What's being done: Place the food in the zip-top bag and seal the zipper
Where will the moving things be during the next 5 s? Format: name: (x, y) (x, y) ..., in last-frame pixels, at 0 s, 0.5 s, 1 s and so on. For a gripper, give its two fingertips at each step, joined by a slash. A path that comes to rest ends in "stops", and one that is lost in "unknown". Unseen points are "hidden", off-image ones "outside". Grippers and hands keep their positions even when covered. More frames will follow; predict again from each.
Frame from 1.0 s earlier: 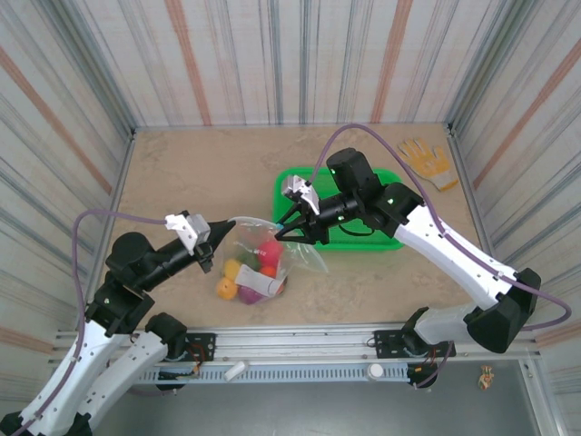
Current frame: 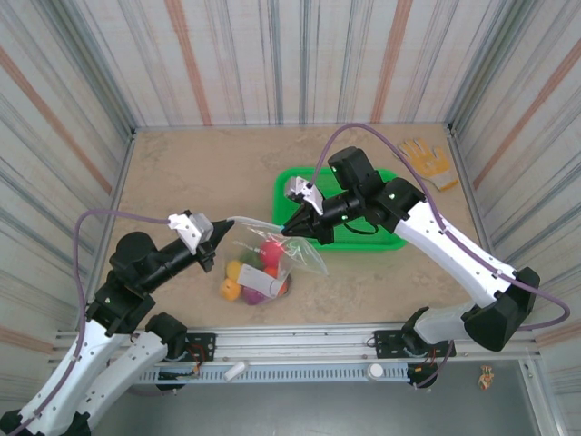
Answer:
clear zip-top bag with toy food: (263, 260) (257, 255) (243, 246) (238, 247) (235, 250) (234, 248) (227, 240) (221, 228) stops
green plastic basket: (340, 208) (340, 208) (340, 208) (340, 208) (340, 208) (340, 208) (340, 208) (340, 208) (334, 208) (324, 207) (314, 207)
robot's left gripper: (231, 220)/(231, 220) (226, 218)/(226, 218) (204, 211)/(204, 211) (198, 212)/(198, 212) (199, 213)/(200, 213) (194, 212)/(194, 212) (190, 193)/(190, 193) (179, 186)/(182, 184) (167, 180)/(195, 166) (162, 180)/(194, 174) (160, 212)/(191, 207)
robot's right gripper: (285, 233)/(285, 231) (293, 235)/(294, 234) (301, 235)/(302, 233) (310, 234)/(311, 233) (311, 245)/(311, 244) (312, 238)/(313, 237) (303, 224)/(311, 208) (363, 194)/(386, 190) (407, 182)/(440, 194) (401, 205)/(432, 208) (379, 202)/(407, 201)

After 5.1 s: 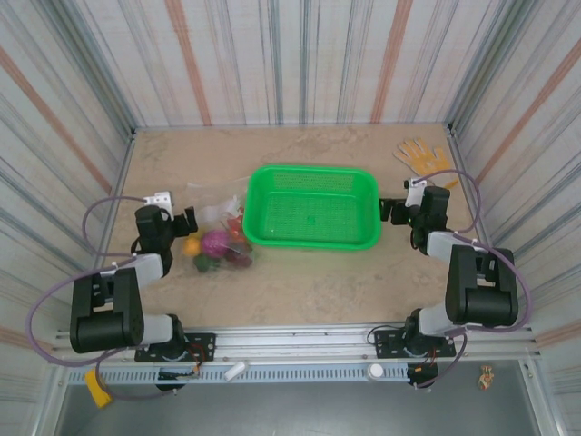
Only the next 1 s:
robot's left gripper: (162, 213)/(192, 209) (177, 203)/(207, 203) (175, 204)/(206, 203)

